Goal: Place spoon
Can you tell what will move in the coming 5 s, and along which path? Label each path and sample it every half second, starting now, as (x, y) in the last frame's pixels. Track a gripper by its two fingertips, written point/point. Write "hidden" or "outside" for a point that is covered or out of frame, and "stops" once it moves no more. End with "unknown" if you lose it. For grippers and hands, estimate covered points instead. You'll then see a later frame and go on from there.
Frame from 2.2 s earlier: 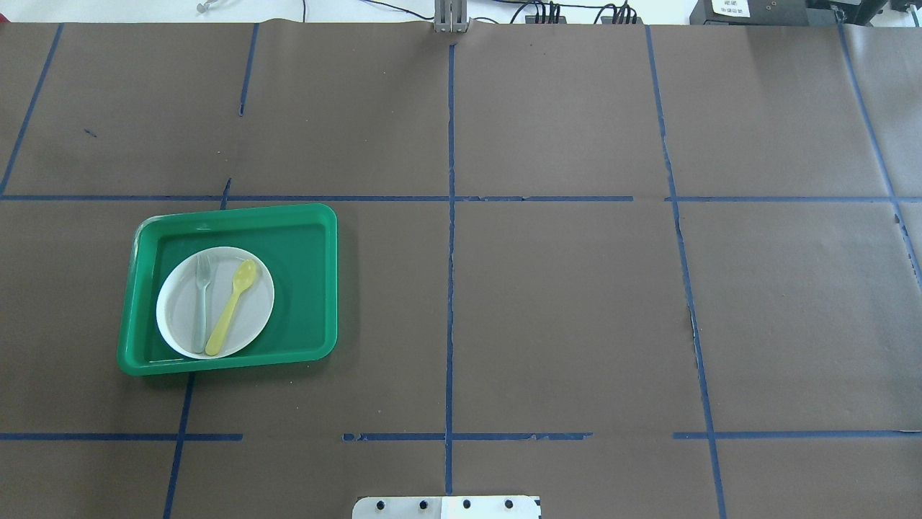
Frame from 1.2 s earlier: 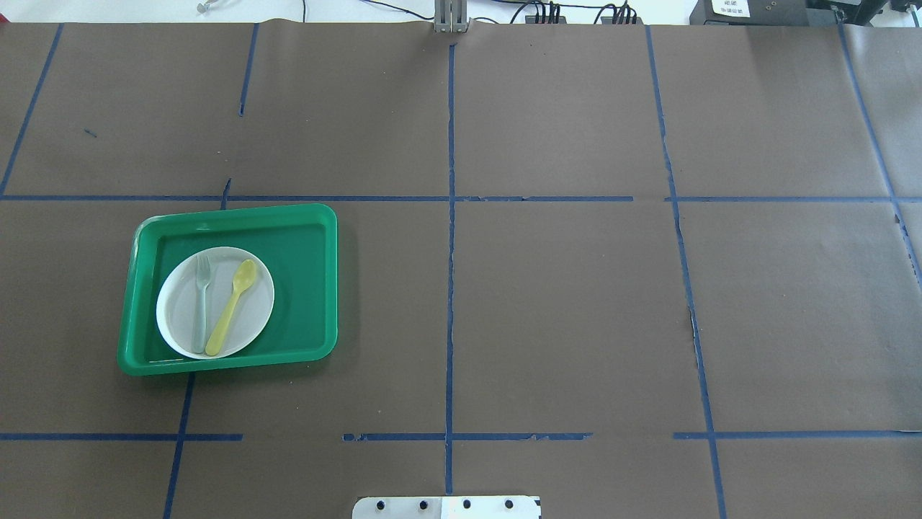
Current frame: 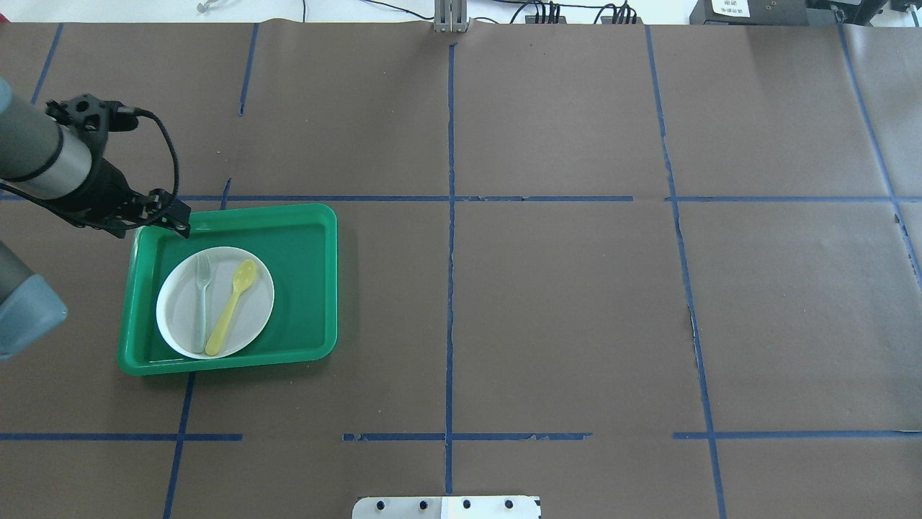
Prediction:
yellow plastic spoon: (232, 304) (232, 304) (232, 304) (232, 304) (232, 304) (232, 304) (233, 303) (226, 296) (205, 277) (226, 255) (266, 254)
robot's left gripper: (127, 233)/(185, 234) (179, 266)/(235, 266) (200, 284)/(249, 284) (213, 291)/(251, 292) (219, 299)/(254, 300) (222, 301)/(251, 302) (232, 302)/(240, 302) (230, 299)/(238, 299) (202, 274)/(211, 275) (216, 252)/(225, 253) (267, 253)/(276, 253)

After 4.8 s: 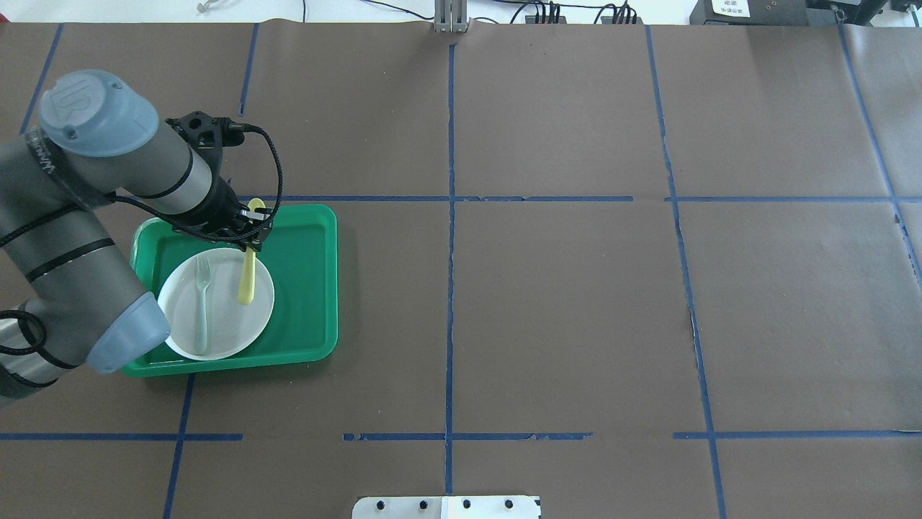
yellow plastic spoon: (252, 248) (283, 262) (295, 281) (297, 287) stops
robot's left gripper: (246, 247)/(255, 247) (281, 261)/(290, 261) (293, 279)/(301, 279) (294, 285)/(302, 285) (291, 285)/(305, 285) (279, 257)/(301, 257) (191, 171)/(250, 175) (33, 114)/(93, 136) outside outside outside

